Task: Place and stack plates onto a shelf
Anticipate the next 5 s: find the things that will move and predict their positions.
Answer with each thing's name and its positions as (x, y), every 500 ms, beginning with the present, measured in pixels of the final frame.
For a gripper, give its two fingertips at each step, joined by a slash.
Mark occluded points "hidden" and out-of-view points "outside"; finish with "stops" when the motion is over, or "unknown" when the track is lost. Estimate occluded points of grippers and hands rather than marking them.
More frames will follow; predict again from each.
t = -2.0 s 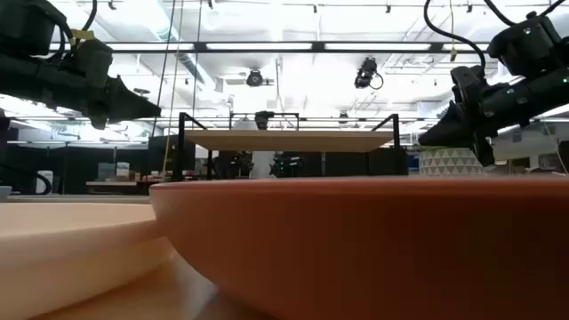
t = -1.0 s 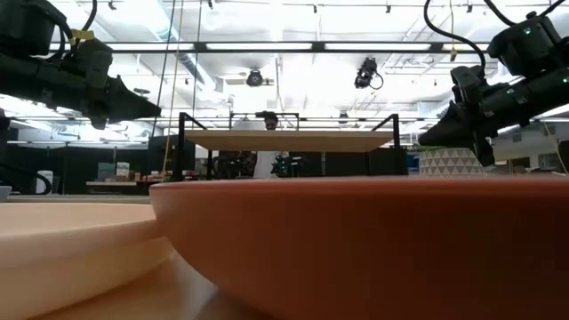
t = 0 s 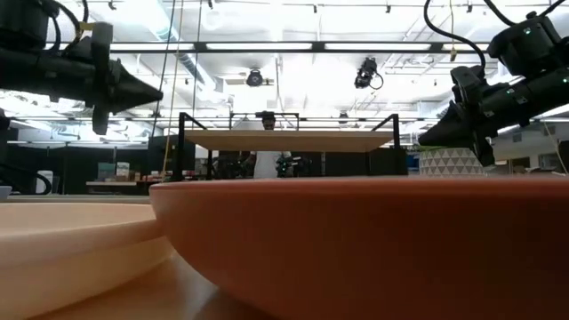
magenta plate: hidden hidden hidden hidden hidden hidden (382, 181) (336, 26) (322, 90) (328, 115) (331, 125)
robot's left gripper: (162, 96)/(163, 94) (162, 73)/(162, 70) outside outside (169, 15)/outside (169, 17)/outside (169, 15)/outside (169, 14)/outside (175, 9)/outside (184, 7)/outside (135, 82)/(128, 68)
robot's right gripper: (418, 142)/(418, 143) (406, 93)/(406, 94) (413, 43)/(413, 43) (419, 92)/(418, 94) (426, 167)/(406, 168) (422, 211)/(410, 208) (420, 181)/(419, 181) outside (338, 89)/(338, 89) (345, 122)/(344, 121) (347, 89)/(344, 86)

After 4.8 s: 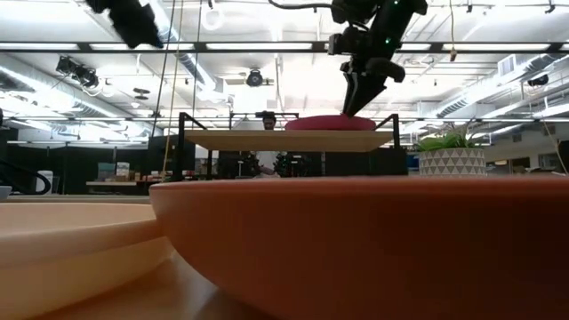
beige plate: (87, 205) (87, 205) (87, 205) (87, 205) (150, 88) (231, 36) (226, 105) (239, 117) (240, 121) (241, 124) (242, 126)
robot's left gripper: (163, 49)/(155, 34) (108, 149)/(107, 144) (110, 187)/(113, 186) (93, 216)/(94, 219) (129, 52)/(129, 50) (237, 6)/(237, 5) (205, 92)/(204, 92) (221, 108)/(220, 108) (229, 109)/(228, 109) (231, 110)/(230, 109) (214, 49)/(210, 37)
robot's right gripper: (349, 115)/(345, 113) (337, 34)/(339, 39) (334, 0)/(335, 13) outside/(331, 5) outside/(330, 6) outside outside outside outside outside outside

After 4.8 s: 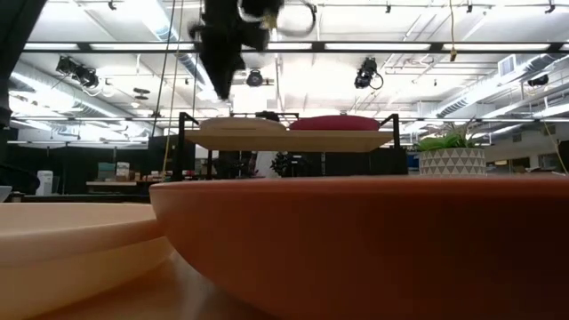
blue-gray plate: (2, 195) (2, 195) (2, 195) (2, 195) (1, 185) (70, 146) (188, 92) (239, 92) (254, 110) (282, 104) (310, 97)
pale peach plate: (49, 252) (49, 252) (49, 252) (49, 252) (56, 254) (60, 255) stops
red-orange plate: (400, 245) (400, 245) (400, 245) (400, 245) (410, 245) (416, 245) stops
robot's left gripper: (225, 100)/(221, 97) (156, 24)/(144, 6) (42, 149)/(21, 140) (11, 196)/outside outside (19, 132)/(16, 131) (203, 64)/(203, 64) (212, 101)/(213, 100) (216, 104)/(217, 103) (258, 85)/(259, 84) (290, 100)/(291, 99)
robot's right gripper: outside outside outside outside outside outside/(329, 1) outside/(330, 5) outside outside outside outside

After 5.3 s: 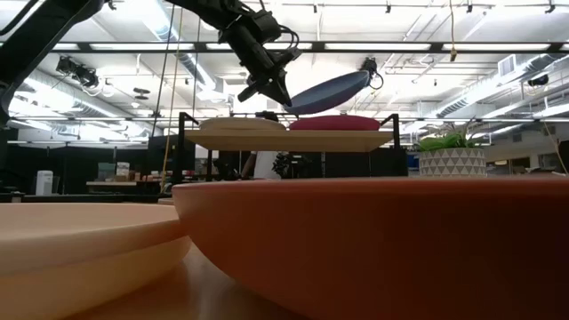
blue-gray plate: (327, 93) (331, 109) (333, 119) stops
pale peach plate: (60, 255) (60, 255) (60, 255) (60, 255) (60, 255) (60, 255) (55, 199) (50, 142) (136, 83) (236, 80) (242, 111)
robot's left gripper: (290, 103)/(291, 103) (291, 105)/(297, 100) (269, 44)/(268, 37) (245, 64)/(232, 52) (124, 126)/(97, 108) (76, 193)/(51, 185) (51, 223)/(28, 220) (35, 225)/(33, 225) (131, 124)/(131, 123) (212, 85)/(212, 84) (224, 112)/(225, 112)

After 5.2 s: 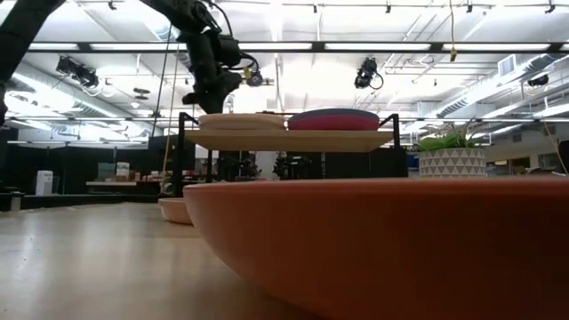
salmon plate: (229, 212) (229, 212) (229, 212) (229, 212) (230, 212) (231, 202) (235, 141) (253, 63) (241, 115) stops
robot's left gripper: (219, 123)/(219, 123) (223, 107)/(229, 103) (248, 46)/(240, 34) (197, 117)/(173, 107) (190, 187)/(167, 187) (177, 208)/(167, 210) (202, 113)/(202, 112) (244, 42)/(244, 42) (237, 102)/(236, 102) (237, 52)/(236, 43) outside
robot's right gripper: outside outside outside outside outside outside outside outside outside (376, 5)/(379, 19) (405, 40)/(401, 55)

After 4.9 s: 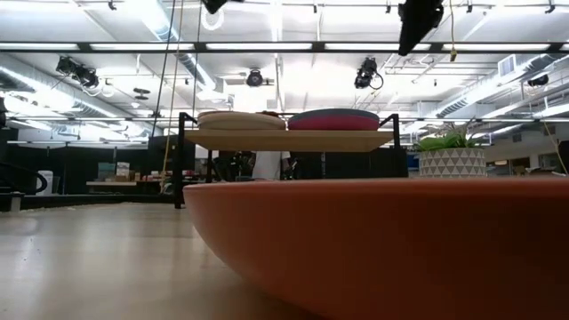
red-orange plate: (425, 246) (425, 246) (425, 246) (428, 235) (388, 175) (338, 102) (322, 83) (329, 99) (334, 114) stops
robot's left gripper: (243, 4)/outside (194, 29)/(193, 21) outside outside outside outside outside outside outside outside outside
robot's right gripper: (403, 45)/(402, 56) (374, 55)/(370, 78) (377, 163)/(373, 177) (393, 217)/(387, 221) (362, 157)/(362, 158) (346, 84)/(346, 85) (355, 100)/(356, 101) (366, 109)/(373, 113) (398, 88)/(406, 94) (410, 74)/(418, 80) (459, 129)/(464, 131)

